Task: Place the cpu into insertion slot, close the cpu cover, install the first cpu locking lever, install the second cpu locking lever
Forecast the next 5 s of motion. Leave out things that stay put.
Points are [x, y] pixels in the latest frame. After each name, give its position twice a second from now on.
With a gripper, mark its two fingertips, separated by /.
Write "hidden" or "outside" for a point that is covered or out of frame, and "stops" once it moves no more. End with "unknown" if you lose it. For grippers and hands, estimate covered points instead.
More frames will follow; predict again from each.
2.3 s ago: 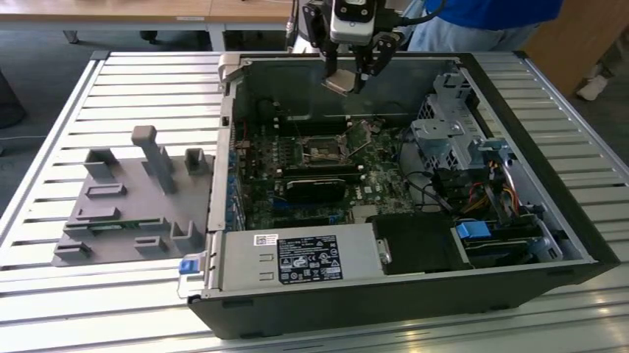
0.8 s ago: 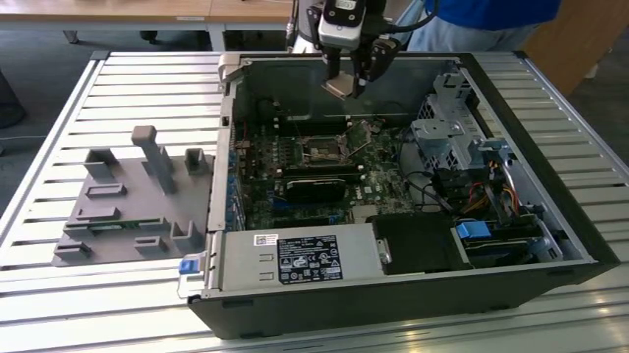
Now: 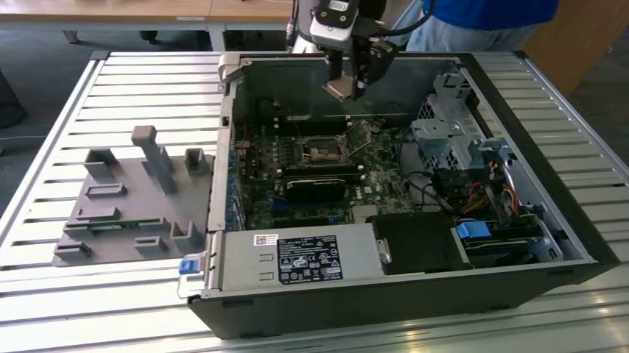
silver square CPU chip: [341, 87] [341, 88] [341, 90] [341, 90] [340, 91] [340, 92] [340, 93] [339, 95] [338, 96] stops
gripper: [354, 106]/[334, 90] [353, 107]/[336, 91] [353, 109]/[337, 92] [352, 110]/[338, 92] [352, 111]/[339, 93] [351, 112]/[340, 94] [349, 114]/[339, 95] [346, 116]/[338, 97] [345, 117]/[338, 98] stops

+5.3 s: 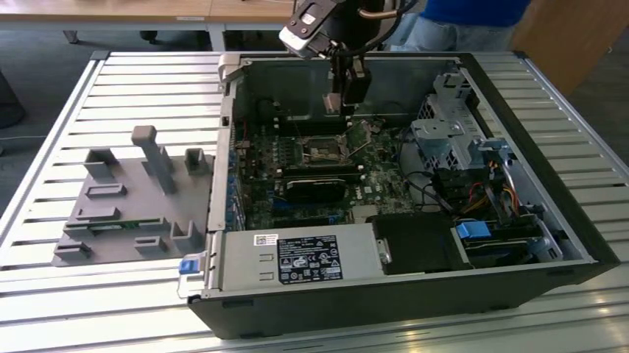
silver square CPU chip: [337, 102] [336, 105] [336, 109] [335, 112] [335, 114] [334, 116] [332, 118] [330, 121] [328, 123] stops
gripper: [344, 123]/[338, 104] [343, 126]/[337, 107] [343, 129]/[337, 110] [342, 131]/[336, 113] [342, 134]/[336, 115] [341, 135]/[335, 117] [339, 138]/[334, 119] [337, 140]/[332, 122] [334, 144]/[329, 125] stops

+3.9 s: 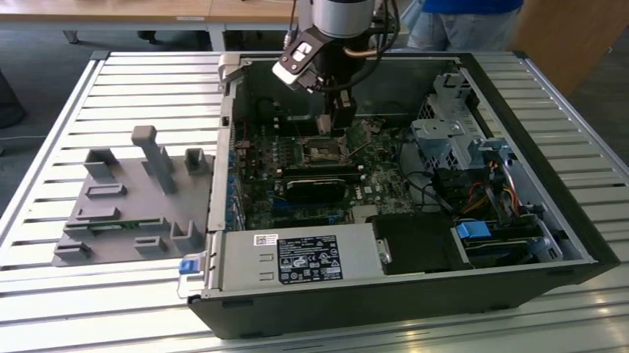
silver square CPU chip: [328, 123] [327, 125] [326, 127] [326, 129] [325, 131] [324, 132] [323, 134] [323, 136] [323, 138] stops
gripper: [334, 143]/[330, 124] [333, 146]/[328, 128] [332, 148]/[328, 129] [331, 149]/[326, 131] [330, 150]/[326, 132] [329, 152]/[325, 134] [328, 154]/[324, 136] [328, 155]/[324, 137] [327, 156]/[323, 139] stops

